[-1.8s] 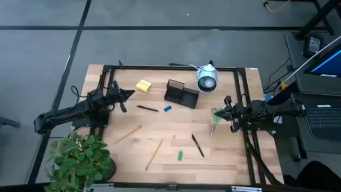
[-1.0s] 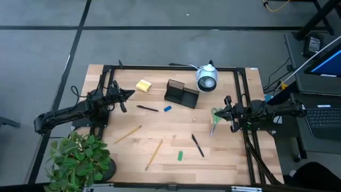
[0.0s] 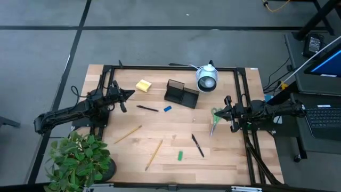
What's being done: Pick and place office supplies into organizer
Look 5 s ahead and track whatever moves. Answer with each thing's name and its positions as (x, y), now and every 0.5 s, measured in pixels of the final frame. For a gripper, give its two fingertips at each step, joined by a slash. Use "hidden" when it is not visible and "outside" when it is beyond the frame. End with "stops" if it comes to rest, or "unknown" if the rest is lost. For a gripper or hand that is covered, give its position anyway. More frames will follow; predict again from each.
robot's left gripper: (135, 91)/(135, 91) (135, 91)/(135, 91) (135, 91)/(135, 91) (135, 91)/(135, 91) (135, 91)/(135, 91) (135, 91)/(135, 91) (135, 91)/(135, 91) (135, 91)/(135, 91) (135, 91)/(135, 92) (135, 91)/(135, 91) (136, 106)/(136, 106)

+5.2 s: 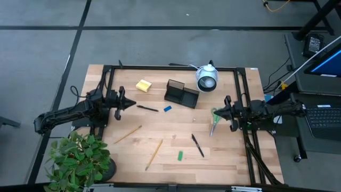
robot's right gripper: (214, 113)/(214, 112) (214, 109)/(214, 109) (215, 109)/(215, 109) (219, 113)/(220, 112) (221, 114)/(223, 112) (223, 114)/(229, 111) (223, 114)/(228, 111) (221, 114)/(226, 113) (220, 113)/(225, 112) stops

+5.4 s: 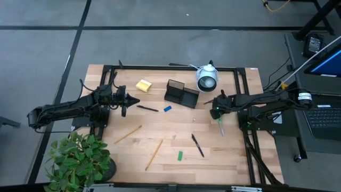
green-handled scissors: (219, 119) (211, 111) (196, 101) (191, 96) (187, 91) (180, 83) (174, 74) (174, 75) (173, 79) stops
robot's right gripper: (219, 109)/(220, 108) (210, 101)/(210, 100) (194, 91)/(194, 90) (190, 85)/(190, 84) (188, 85)/(189, 85) (180, 73)/(181, 72) (179, 64)/(180, 63) (177, 67)/(178, 67) (176, 70)/(177, 69) (176, 72)/(176, 71) (175, 73)/(177, 72)

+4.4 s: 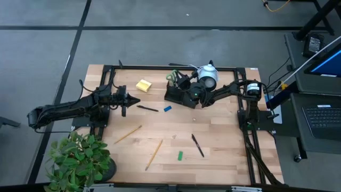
robot's left gripper: (140, 101)/(140, 101) (140, 101)/(140, 101) (140, 101)/(140, 101) (140, 101)/(140, 101) (141, 99)/(141, 99) (142, 100)/(142, 100) (145, 107)/(145, 107) (144, 111)/(144, 111) (145, 112)/(145, 115) (145, 108)/(144, 112) (145, 106)/(145, 111)
robot's right gripper: (176, 71)/(176, 71) (175, 73)/(177, 72) (173, 74)/(176, 72) (171, 74)/(174, 71) (168, 78)/(170, 76) (174, 85)/(174, 85) (175, 93)/(175, 93) stops

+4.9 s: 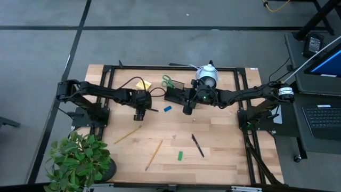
black pen: (148, 108) (148, 109) (148, 110) (150, 107) (154, 102) (157, 96) (166, 90) (176, 82) (184, 78) (183, 79) (180, 80)
robot's left gripper: (146, 106)/(145, 110) (144, 108)/(144, 112) (144, 111)/(143, 111) (148, 108)/(148, 109) (156, 101)/(156, 101) (158, 96)/(158, 97) (159, 90)/(159, 91) (175, 82)/(175, 83) (184, 78)/(184, 79) (179, 79)/(179, 79) (179, 81)/(179, 82)
robot's right gripper: (177, 95)/(177, 95) (177, 95)/(177, 95) (177, 95)/(177, 95) (178, 93)/(178, 93) (185, 93)/(185, 93) (186, 96)/(186, 95) stops

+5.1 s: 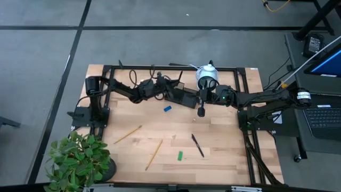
robot's left gripper: (179, 81)/(179, 81) (178, 79)/(179, 80) (181, 80)/(181, 80) (180, 80)/(181, 81) (181, 81)/(183, 83) (181, 79)/(183, 82) (180, 78)/(183, 81) (167, 89)/(168, 92) (148, 94)/(149, 98) (141, 94)/(141, 98) (141, 89)/(141, 94)

